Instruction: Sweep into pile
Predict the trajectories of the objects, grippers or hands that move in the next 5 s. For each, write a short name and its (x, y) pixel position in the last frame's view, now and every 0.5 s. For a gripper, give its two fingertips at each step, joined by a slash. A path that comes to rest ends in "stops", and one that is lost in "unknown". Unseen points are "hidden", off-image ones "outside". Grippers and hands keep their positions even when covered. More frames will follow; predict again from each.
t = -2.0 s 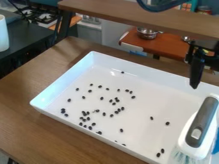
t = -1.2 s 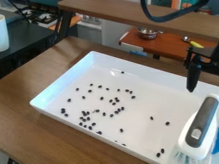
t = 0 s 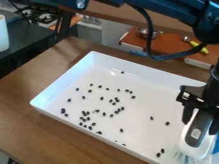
white scrub brush with gray handle: (197, 131) (192, 131) (173, 125) (155, 119) (133, 111) (103, 104) (104, 100) (112, 97) (135, 103) (172, 122) (183, 135)
black beans: (104, 112) (104, 112) (104, 111) (103, 111) (100, 110) (90, 109) (85, 107) (81, 105) (78, 104) stops
black robot gripper: (185, 124)/(211, 135) (182, 124)/(205, 132) (164, 117)/(184, 125) (145, 111)/(164, 118) (123, 102)/(140, 110) (93, 94)/(109, 101) (94, 89)/(110, 96) (102, 85)/(119, 91) (124, 90)/(143, 97) (162, 108)/(184, 115) (173, 123)/(195, 130)

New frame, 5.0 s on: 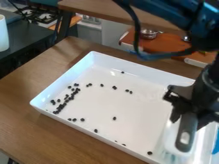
white scrub brush with gray handle: (183, 135) (157, 131) (121, 116) (91, 104) (103, 100) (125, 97) (155, 99) (191, 107) (203, 109) (205, 111) (183, 110)
white rectangular tray: (136, 110) (136, 110) (136, 110) (136, 110) (135, 112) (133, 114) stops
black beans: (78, 104) (78, 104) (76, 103) (71, 102) (68, 102) (65, 104) (63, 105) stops
black robot gripper: (173, 123)/(195, 130) (148, 119)/(168, 126) (111, 103)/(128, 110) (80, 91)/(95, 97) (91, 87)/(107, 93) (112, 84)/(129, 90) (142, 86)/(162, 91) (180, 93)/(203, 98) (192, 95)/(214, 100) (196, 97)/(218, 102) (173, 97)/(195, 101)

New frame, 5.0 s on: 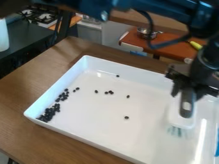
white scrub brush with gray handle: (183, 110) (147, 98) (124, 90) (107, 90) (92, 94) (87, 96) (123, 92) (141, 111) (111, 111) (109, 97) (135, 91)
black beans: (63, 105) (63, 105) (62, 105) (61, 105) (59, 105) (57, 106) stops
black robot gripper: (173, 97)/(195, 101) (138, 86)/(157, 90) (114, 79)/(131, 83) (97, 78)/(113, 82) (81, 81)/(97, 85) (75, 83)/(92, 87) (110, 78)/(129, 81) (129, 98)/(149, 101) (100, 98)/(118, 101) (96, 84)/(114, 88) (120, 77)/(140, 80)

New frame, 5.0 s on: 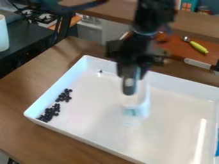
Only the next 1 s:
white scrub brush with gray handle: (135, 91) (172, 117) (181, 126)
black robot gripper: (120, 77)/(140, 80) (159, 102)/(183, 105) (167, 113)/(197, 123)

